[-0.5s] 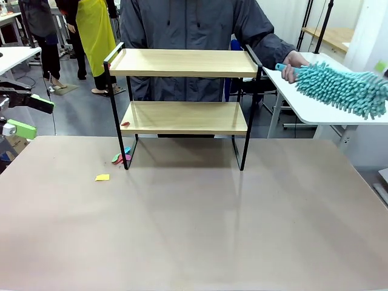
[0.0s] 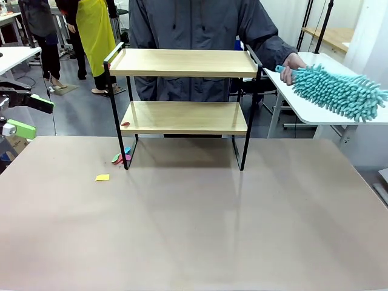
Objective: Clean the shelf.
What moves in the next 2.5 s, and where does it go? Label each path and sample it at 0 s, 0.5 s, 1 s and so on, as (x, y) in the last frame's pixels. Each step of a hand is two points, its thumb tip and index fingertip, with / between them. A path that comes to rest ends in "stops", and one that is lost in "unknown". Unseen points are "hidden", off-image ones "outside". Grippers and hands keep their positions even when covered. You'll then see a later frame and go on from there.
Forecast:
teal microfiber duster: (335, 92) (337, 90) (285, 105) (254, 113) hidden hidden
human hand: (304, 69)/(290, 84) (307, 69)/(292, 84) (268, 83)/(258, 91) (244, 91)/(238, 95) outside outside

